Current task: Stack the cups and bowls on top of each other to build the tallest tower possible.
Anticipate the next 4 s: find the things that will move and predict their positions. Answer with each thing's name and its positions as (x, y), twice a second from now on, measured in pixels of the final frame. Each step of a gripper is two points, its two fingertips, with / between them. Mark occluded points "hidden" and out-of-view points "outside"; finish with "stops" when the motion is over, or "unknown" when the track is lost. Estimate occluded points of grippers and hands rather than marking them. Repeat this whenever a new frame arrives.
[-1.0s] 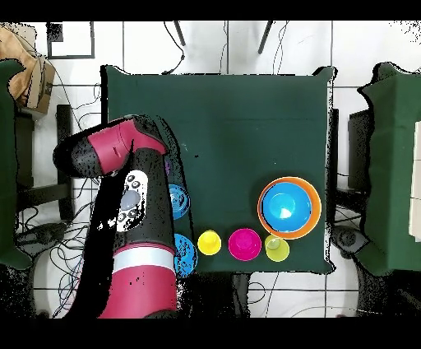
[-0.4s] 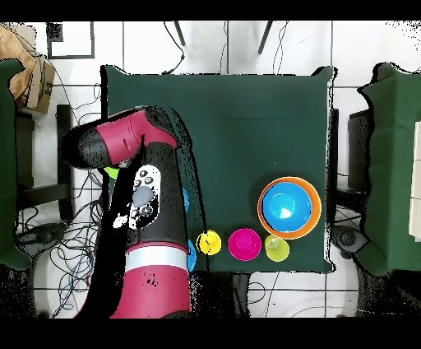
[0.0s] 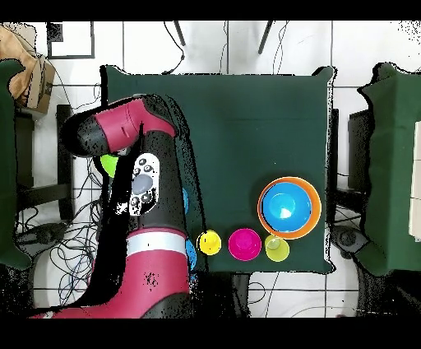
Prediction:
gripper: (141, 124)/(154, 123) (140, 115)/(152, 114) (141, 116)/(153, 114) (142, 115)/(154, 114) (141, 113)/(153, 112) (138, 121)/(151, 119) (136, 121)/(149, 120) (135, 120)/(148, 119) (130, 120)/(143, 118)

